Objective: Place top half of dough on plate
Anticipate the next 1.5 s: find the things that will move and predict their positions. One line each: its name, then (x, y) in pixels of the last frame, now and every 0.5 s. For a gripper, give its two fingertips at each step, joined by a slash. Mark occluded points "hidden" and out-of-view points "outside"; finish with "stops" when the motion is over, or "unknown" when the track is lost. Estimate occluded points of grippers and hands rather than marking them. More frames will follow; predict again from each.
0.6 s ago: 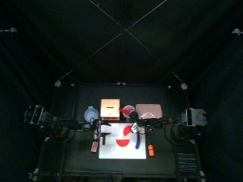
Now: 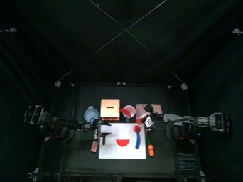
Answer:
red dough half: (141, 121) (146, 114) (144, 114) (142, 115)
white slotted spatula: (151, 119) (152, 112) (150, 112) (148, 113)
right gripper: (143, 123)/(141, 120) (147, 115)/(145, 113) (145, 116)/(144, 113) (144, 117)/(142, 114)

